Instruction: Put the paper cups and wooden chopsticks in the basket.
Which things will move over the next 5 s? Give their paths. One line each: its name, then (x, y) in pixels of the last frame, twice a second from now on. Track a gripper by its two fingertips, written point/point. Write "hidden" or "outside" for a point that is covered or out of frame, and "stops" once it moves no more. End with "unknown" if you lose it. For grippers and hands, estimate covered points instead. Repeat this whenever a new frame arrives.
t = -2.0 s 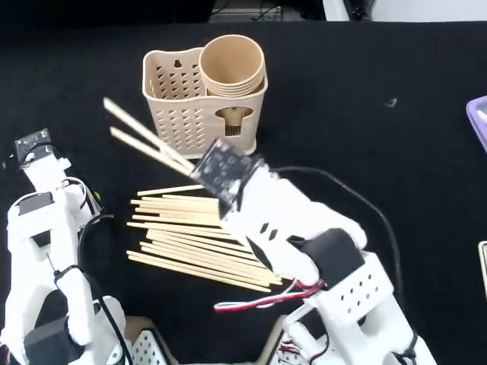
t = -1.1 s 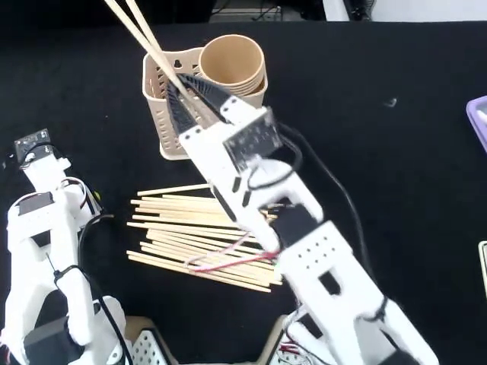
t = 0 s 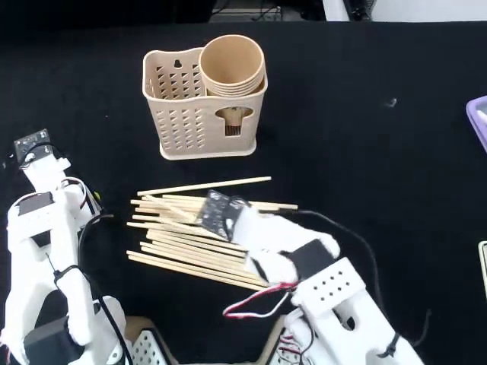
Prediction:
wooden chopstick: (214, 230) (240, 227) (237, 224) (236, 224) (230, 223) (222, 220) (210, 182) (194, 91) (173, 61) (151, 46) (137, 42)
wooden chopstick: (226, 240) (250, 237) (247, 236) (243, 231) (238, 228) (231, 225) (224, 192) (215, 114) (190, 81) (160, 58) (143, 45)
wooden chopstick: (215, 230) (215, 230) (215, 230) (215, 230) (225, 236) (238, 243) (245, 247) stops
right gripper: (249, 254)/(254, 248) (270, 252)/(282, 242) (248, 249)/(268, 231) (234, 241)/(252, 223) (233, 237)/(246, 223) (234, 235)/(243, 226) (231, 206)/(238, 199) (220, 136)/(230, 130) (193, 99)/(203, 93) (161, 71)/(171, 66) (141, 55)/(153, 49)

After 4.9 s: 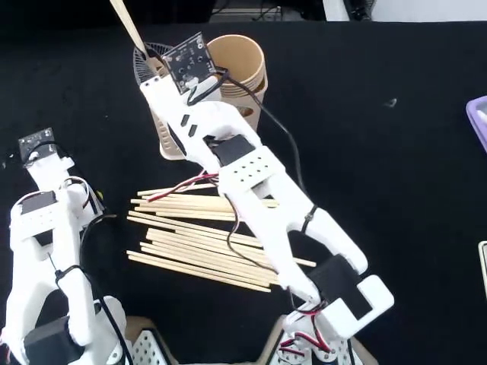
wooden chopstick: (133, 34) (151, 74) (166, 105) stops
wooden chopstick: (137, 40) (169, 67) (194, 90) stops
wooden chopstick: (196, 227) (196, 227) (196, 227) (196, 226) (196, 225) (193, 216) (186, 186) (177, 139) (167, 95) (161, 64) (154, 32)
wooden chopstick: (224, 218) (224, 218) (224, 218) (224, 218) (224, 222) (220, 227) (214, 202) (209, 160) (195, 117) (179, 82) (162, 47)
wooden chopstick: (196, 232) (196, 232) (196, 232) (195, 231) (195, 230) (198, 227) (198, 212) (198, 208) (203, 225) stops
right gripper: (136, 48)/(146, 43) (161, 81)/(181, 74) (185, 121)/(212, 111) (204, 186)/(223, 170) (220, 238)/(231, 221) (227, 233)/(232, 226) (230, 214)/(235, 207) (216, 170)/(223, 163) (193, 120)/(203, 113) (173, 84)/(186, 76) (154, 47)/(170, 40)

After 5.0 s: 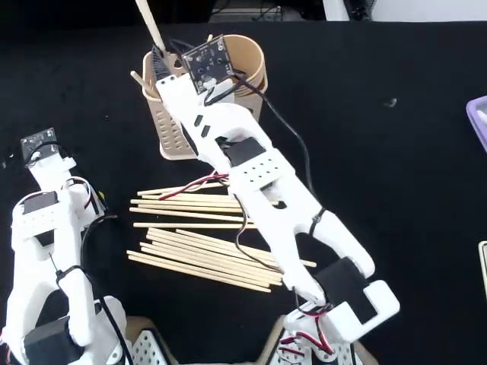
wooden chopstick: (154, 32) (161, 57) (167, 81) (169, 91) stops
wooden chopstick: (162, 47) (166, 68) (170, 88) (172, 97) stops
wooden chopstick: (245, 247) (245, 247) (245, 247) (244, 248) (243, 248) (242, 249) (242, 251) (241, 255) (240, 257) (238, 256) (245, 239)
wooden chopstick: (219, 244) (219, 244) (219, 244) (219, 244) (218, 243) (216, 242) (216, 239) (216, 234) (216, 231) (215, 242) (214, 229)
wooden chopstick: (217, 249) (217, 249) (217, 249) (217, 248) (216, 247) (216, 245) (216, 244) (216, 245) (216, 245) (212, 250) (208, 234)
right gripper: (154, 47)/(170, 40) (182, 124)/(198, 113) (210, 200)/(227, 185) (224, 235)/(239, 221) (229, 243)/(240, 231) (234, 251)/(241, 241) (235, 256)/(243, 244) (233, 257)/(244, 241) (225, 265)/(239, 239) (217, 261)/(226, 244) (223, 242)/(229, 232)

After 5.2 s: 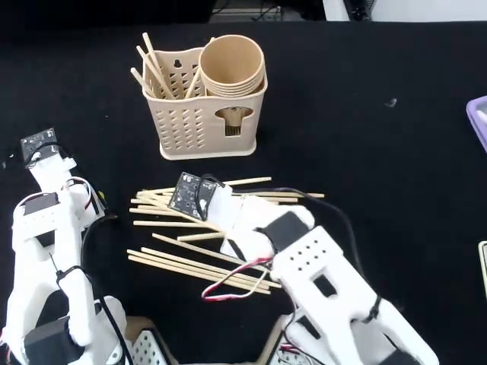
wooden chopstick: (248, 231) (247, 208) (255, 214) (251, 222) (250, 233) (260, 254) (268, 253) (252, 246) (242, 238) (243, 230) (243, 222)
wooden chopstick: (213, 221) (202, 194) (208, 207) (214, 219) (219, 229) (223, 233) (227, 227) (225, 236) (217, 232) (214, 220) (211, 207)
wooden chopstick: (207, 225) (196, 198) (203, 208) (208, 227) (212, 242) (212, 241) (212, 241) (212, 240) (211, 237) (209, 242) (207, 246)
right gripper: (227, 233)/(232, 226) (220, 211)/(226, 203) (223, 221)/(229, 213) (227, 233)/(234, 223) (232, 246)/(240, 234) (245, 257)/(253, 246) (267, 260)/(280, 247) (246, 256)/(258, 242) (234, 247)/(242, 237) (238, 239)/(245, 230) (242, 231)/(248, 224)

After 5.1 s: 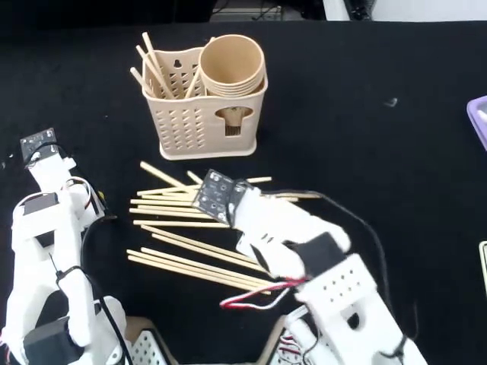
wooden chopstick: (243, 221) (212, 213) (215, 228) (223, 232) (232, 236) (260, 254) (260, 254) (260, 254) (260, 254) (260, 254) (261, 248)
wooden chopstick: (210, 205) (183, 199) (186, 214) (193, 221) (200, 227) (240, 220) (240, 220) (240, 220) (240, 220) (240, 220) (241, 216)
left gripper: (81, 211)/(88, 208) (81, 211)/(88, 208) (81, 211)/(88, 208) (81, 211)/(88, 208) (81, 211)/(88, 208) (87, 217)/(95, 215) (142, 245)/(156, 255) (151, 246)/(166, 264) (160, 248)/(175, 274) (169, 249)/(185, 284) (172, 247)/(185, 276)
right gripper: (243, 230)/(249, 223) (221, 229)/(227, 222) (216, 236)/(222, 230) (221, 242)/(228, 233) (226, 247)/(234, 237) (235, 249)/(252, 230) (304, 236)/(323, 230) (305, 238)/(323, 233) (307, 240)/(323, 236) stops

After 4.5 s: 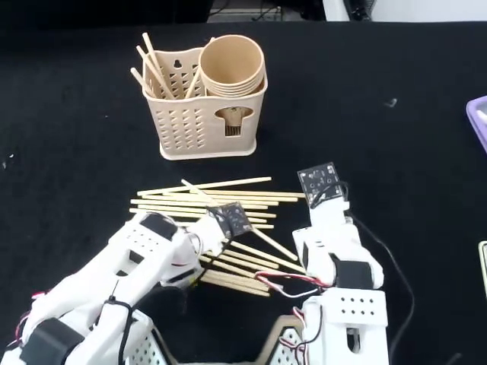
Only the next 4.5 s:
wooden chopstick: (260, 254) (261, 248) (262, 241) (263, 236) stops
wooden chopstick: (240, 220) (241, 216) (241, 212) stops
wooden chopstick: (207, 247) (209, 240) (211, 234) (213, 228) stops
wooden chopstick: (219, 256) (220, 248) (221, 239) stops
wooden chopstick: (211, 271) (213, 265) (215, 259) (217, 256) (219, 263) (219, 263) (219, 263) (218, 258) (217, 252) (215, 246)
wooden chopstick: (198, 272) (197, 261) (196, 250) (195, 241) stops
wooden chopstick: (199, 278) (198, 270) (198, 263) (198, 260) (201, 275) (201, 275) (201, 275) (208, 254) (215, 234) (222, 214)
left gripper: (169, 249)/(185, 284) (172, 247)/(185, 276) (174, 244)/(184, 268) (176, 243)/(185, 265) (175, 247)/(190, 279) (174, 249)/(188, 281) (177, 260)/(185, 278) (182, 249)/(189, 263) (187, 238)/(193, 248) (192, 227)/(196, 233)
right gripper: (309, 243)/(323, 240) (309, 243)/(323, 240) (309, 243)/(323, 240) (309, 243)/(323, 240) (309, 243)/(323, 240) (309, 243)/(323, 240) (309, 243)/(323, 240) (323, 240)/(337, 239) (337, 238)/(351, 239) (351, 235)/(365, 238)

